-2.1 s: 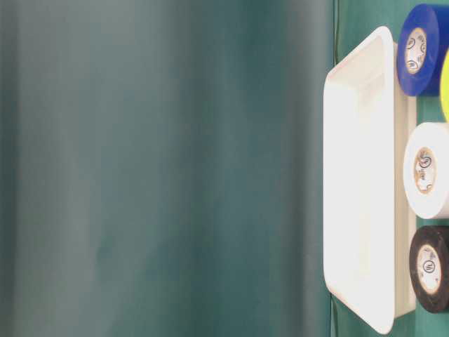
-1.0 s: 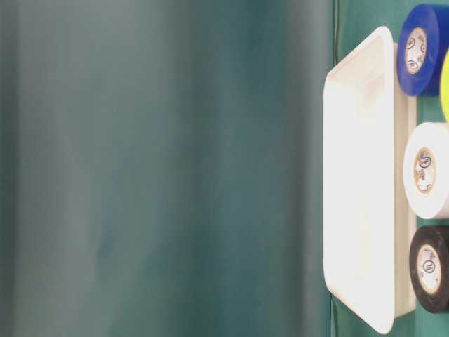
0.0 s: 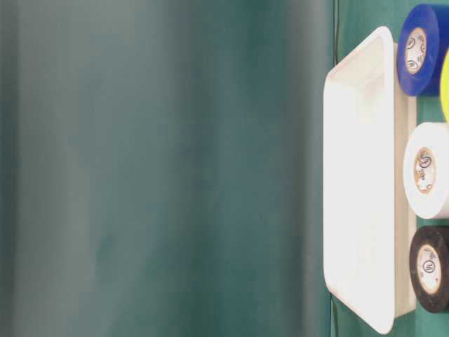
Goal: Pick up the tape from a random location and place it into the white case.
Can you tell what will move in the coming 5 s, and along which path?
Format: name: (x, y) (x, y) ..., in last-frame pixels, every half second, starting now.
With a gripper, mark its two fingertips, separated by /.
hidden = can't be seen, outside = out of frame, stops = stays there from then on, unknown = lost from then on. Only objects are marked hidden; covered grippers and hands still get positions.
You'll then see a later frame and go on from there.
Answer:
black robot gripper: outside outside outside outside (97, 313)/(104, 314) (139, 320)/(146, 323) (168, 324)/(175, 328) (179, 325)/(186, 328) (185, 324)/(191, 329) (258, 326)/(258, 327) (395, 327)/(384, 323)

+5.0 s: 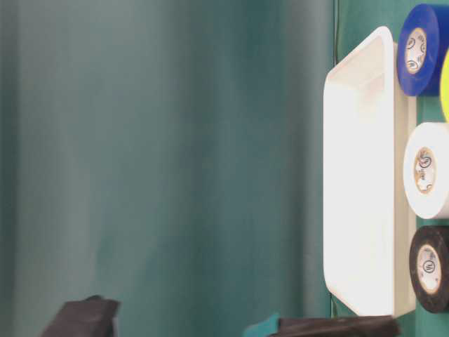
teal tape roll: hidden hidden hidden hidden hidden hidden hidden (448, 312) (359, 311) (238, 315) (137, 322)
black robot gripper: (397, 327)/(386, 323) outside outside outside outside outside outside outside (302, 336)/(293, 334) outside outside

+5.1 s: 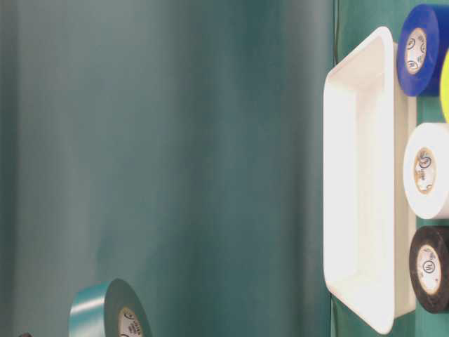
teal tape roll: (110, 324) (111, 324) (114, 319) (131, 309) (147, 308) (160, 288) (168, 246) (168, 191) (169, 191) (197, 191) (269, 191)
black robot gripper: outside outside (116, 333)/(105, 331) (134, 319)/(126, 317) (153, 310)/(147, 308) (168, 287)/(162, 286) (176, 240)/(170, 240) (175, 180)/(169, 180) (176, 181)/(171, 180) (205, 181)/(199, 181) (282, 180)/(275, 180)

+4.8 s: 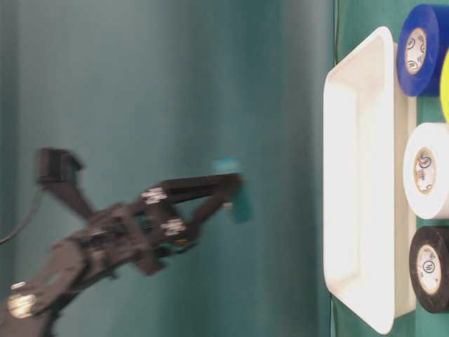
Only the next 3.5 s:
teal tape roll: (233, 190) (323, 192) (341, 194) (360, 196) (368, 197) stops
black robot gripper: (243, 180)/(236, 180) (339, 180)/(332, 180) (357, 182)/(350, 182) (374, 185)/(367, 184) (379, 185)/(371, 184) (376, 183)/(366, 184) (306, 191)/(300, 188) (252, 198)/(247, 193)

